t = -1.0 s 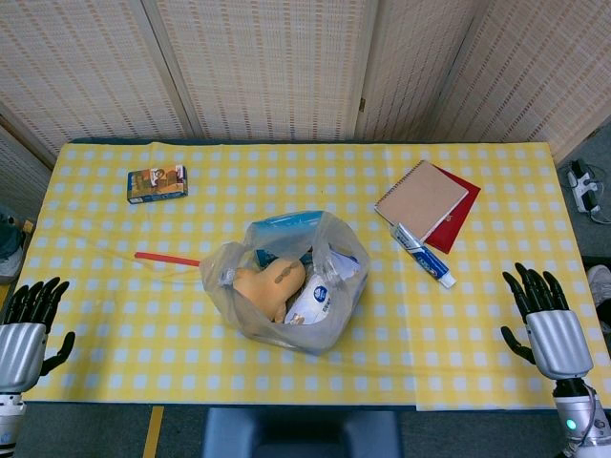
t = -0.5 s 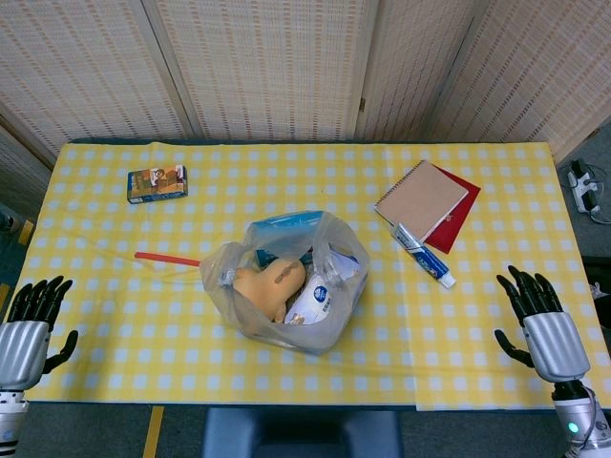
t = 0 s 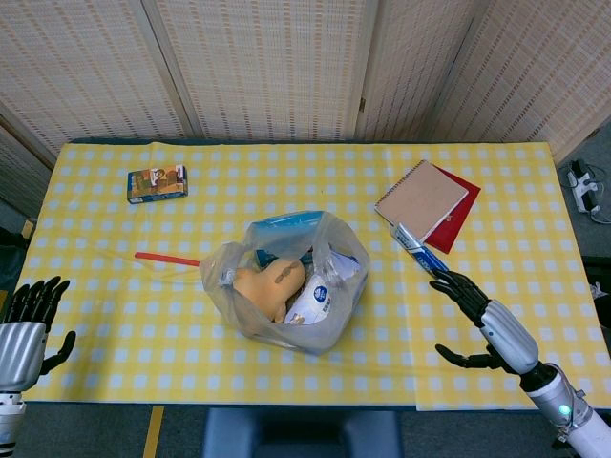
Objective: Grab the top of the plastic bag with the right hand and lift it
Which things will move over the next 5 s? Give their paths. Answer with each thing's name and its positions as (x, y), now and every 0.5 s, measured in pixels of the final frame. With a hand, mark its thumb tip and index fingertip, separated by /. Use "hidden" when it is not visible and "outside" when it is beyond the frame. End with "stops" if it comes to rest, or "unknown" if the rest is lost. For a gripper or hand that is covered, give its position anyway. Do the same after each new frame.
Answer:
left robot hand: (73, 332)/(68, 281) (68, 331)/(63, 280) (64, 329)/(57, 278) (60, 328)/(52, 277) (60, 328)/(52, 277) (57, 327)/(48, 276) (54, 328)/(45, 276) (50, 328)/(41, 276) (48, 328)/(37, 276) (45, 328)/(33, 276) (42, 328)/(29, 276)
right robot hand: (437, 345)/(430, 282) (401, 343)/(379, 273) (375, 327)/(350, 258) (355, 329)/(339, 260) (339, 335)/(316, 266) (320, 341)/(287, 274) (303, 347)/(268, 278) (285, 348)/(252, 279) (270, 348)/(235, 278) (253, 347)/(217, 276) (237, 352)/(198, 280)

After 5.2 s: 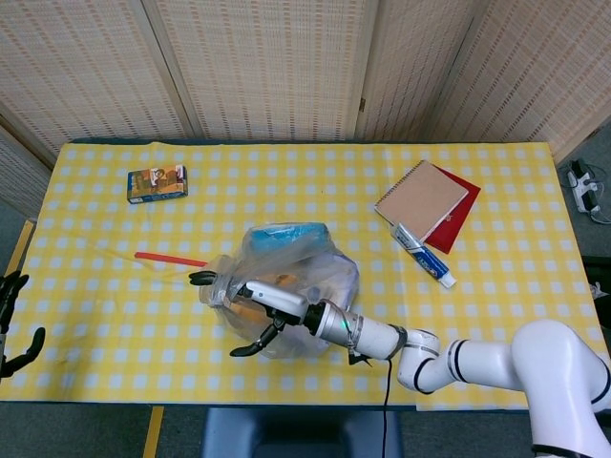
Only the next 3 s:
translucent plastic bag with items: (284, 289) (279, 291) (272, 294) (270, 295) (271, 294) (270, 288) (265, 281)
right robot hand: (230, 354)/(190, 281) (220, 349)/(180, 273) (220, 332)/(189, 267) (225, 310)/(212, 279) (229, 279)/(240, 281) (234, 255)/(253, 270) (238, 235)/(263, 261)

